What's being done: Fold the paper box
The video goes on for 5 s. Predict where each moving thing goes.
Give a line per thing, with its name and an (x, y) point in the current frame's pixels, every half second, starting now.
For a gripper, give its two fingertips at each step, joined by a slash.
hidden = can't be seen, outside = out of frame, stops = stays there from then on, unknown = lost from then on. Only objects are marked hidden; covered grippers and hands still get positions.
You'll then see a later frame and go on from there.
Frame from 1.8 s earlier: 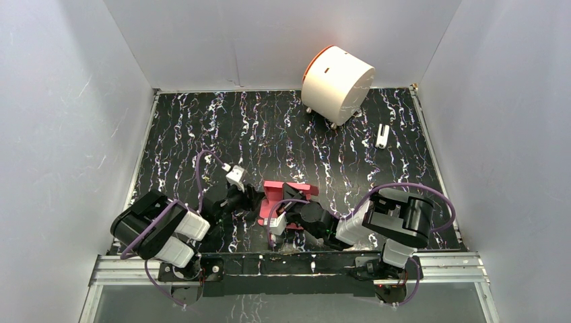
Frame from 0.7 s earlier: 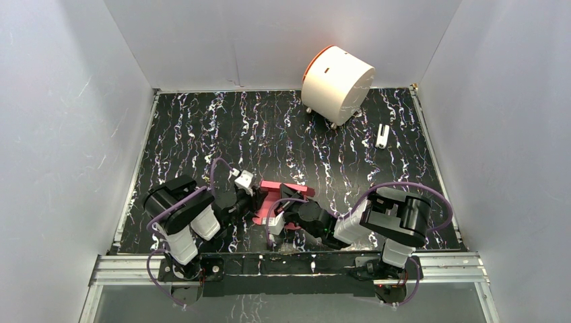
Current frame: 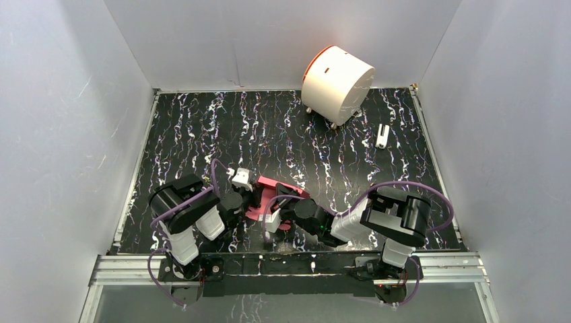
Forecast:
robot's right gripper: (276, 185)/(276, 185) (271, 184)/(271, 184) (270, 185)/(270, 184) (275, 192)/(276, 177) (292, 171)/(302, 151) (289, 185)/(297, 166) (287, 183)/(293, 169) (286, 182)/(289, 175) (286, 182)/(289, 176) (287, 183)/(290, 176) (290, 181)/(295, 172)

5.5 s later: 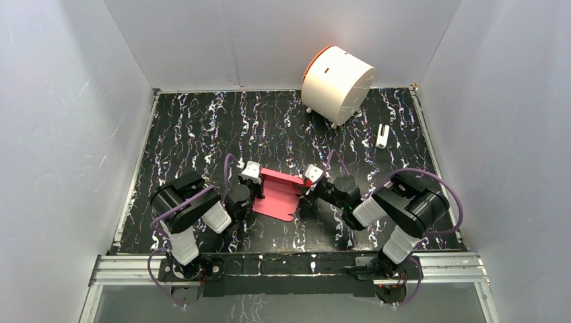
robot's right gripper: (293, 182)/(299, 171) (294, 185)/(297, 179) (293, 183)/(293, 183) (292, 184)/(292, 184) (293, 184)/(293, 183) (292, 186)/(293, 184) (293, 187)/(293, 186) (292, 189)/(296, 185) (292, 184)/(297, 178) (293, 177)/(295, 175) (289, 181)/(289, 181)

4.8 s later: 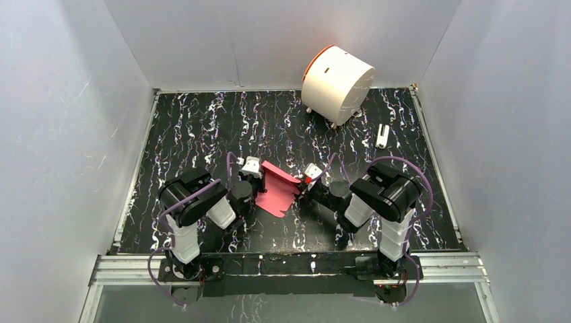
pink paper box: (276, 189) (271, 186) (270, 186) stops
robot's left gripper: (263, 166)/(264, 167) (259, 164)/(261, 164) (254, 168)/(259, 169) (253, 166)/(262, 167) (258, 160)/(265, 162) (261, 160)/(264, 161) (261, 158)/(263, 159) (248, 166)/(255, 167) (241, 163)/(250, 162) (260, 179)/(272, 176) (274, 180)/(284, 175)
robot's right gripper: (291, 179)/(291, 179) (286, 180)/(286, 180) (286, 181)/(286, 180) (286, 181)/(286, 180) (285, 183)/(286, 182) (285, 183)/(285, 183) (285, 181)/(286, 181) (284, 185)/(289, 179) (284, 183)/(295, 172) (292, 192)/(302, 181) (293, 192)/(301, 185)

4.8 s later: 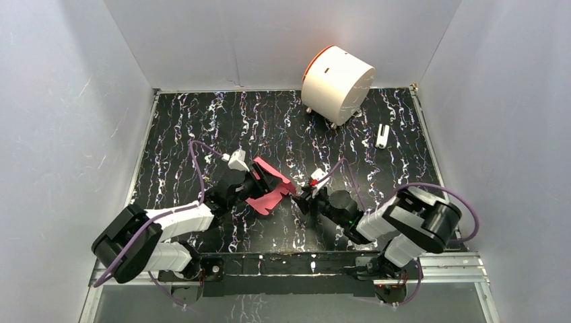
robot's left gripper: (270, 183)/(281, 178) (280, 180)/(286, 177) (284, 180)/(285, 179) (280, 179)/(281, 179) (275, 177)/(278, 179) (267, 180)/(275, 183) (262, 189)/(276, 197) (261, 191)/(277, 200) (269, 185)/(286, 193) (272, 184)/(278, 186) (269, 183)/(277, 186)
robot's right gripper: (292, 195)/(301, 187) (291, 188)/(297, 183) (293, 186)/(293, 185) stops

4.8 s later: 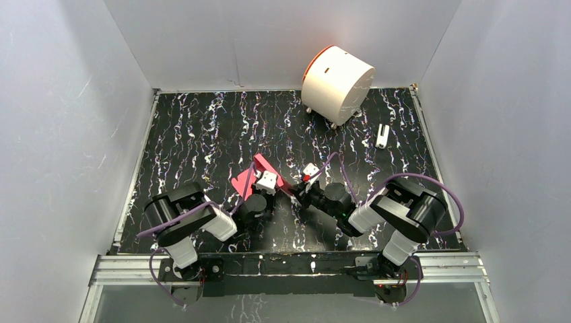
pink paper box: (259, 179) (265, 187) (263, 186) (259, 186) (262, 185) (267, 185) (270, 186) (266, 190) (264, 192) stops
robot's left gripper: (270, 183)/(276, 185) (260, 170)/(274, 173) (240, 169)/(255, 165) (234, 166)/(250, 160) (242, 165)/(255, 161) (245, 172)/(256, 166) (247, 177)/(257, 171) (237, 169)/(253, 163) (256, 168)/(275, 166) (258, 170)/(277, 170) (263, 168)/(272, 168)
robot's right gripper: (289, 186)/(289, 186) (291, 183)/(291, 183) (292, 179)/(292, 179) (286, 175)/(286, 175) (287, 169)/(288, 168) (288, 168)/(288, 168) (287, 166)/(288, 165) (284, 170)/(285, 170) (283, 172)/(284, 171) stops

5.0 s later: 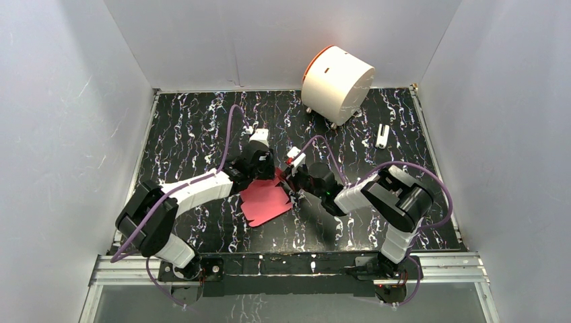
pink paper box: (264, 196) (264, 197) (264, 197) (264, 197) (264, 197) (265, 198) (265, 198) (268, 195) (273, 190) stops

